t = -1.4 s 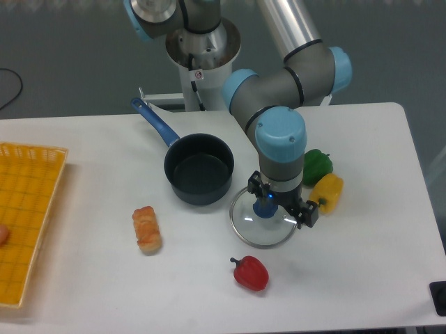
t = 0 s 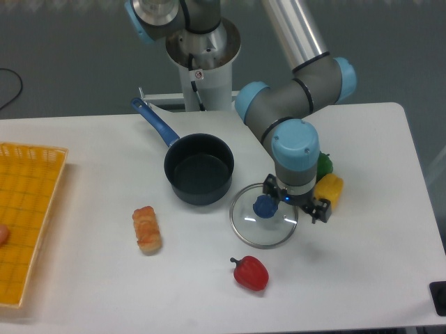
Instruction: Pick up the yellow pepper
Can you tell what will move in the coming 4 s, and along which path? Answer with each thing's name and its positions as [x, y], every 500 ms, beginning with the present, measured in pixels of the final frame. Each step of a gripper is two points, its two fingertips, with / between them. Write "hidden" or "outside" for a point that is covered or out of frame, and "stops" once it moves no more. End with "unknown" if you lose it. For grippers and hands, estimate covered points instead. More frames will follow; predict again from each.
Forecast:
yellow pepper: [327, 193] [327, 193] [327, 193] [327, 193] [327, 194] [329, 197] [332, 200] [335, 198] [311, 189]
gripper: [313, 219]/[279, 204] [339, 208]/[309, 187] [353, 201]/[322, 180] [349, 200]/[318, 180] [347, 202]/[317, 182] [346, 203]/[321, 186] [345, 203]/[326, 191] [348, 203]/[329, 190] [325, 192]/[305, 178]

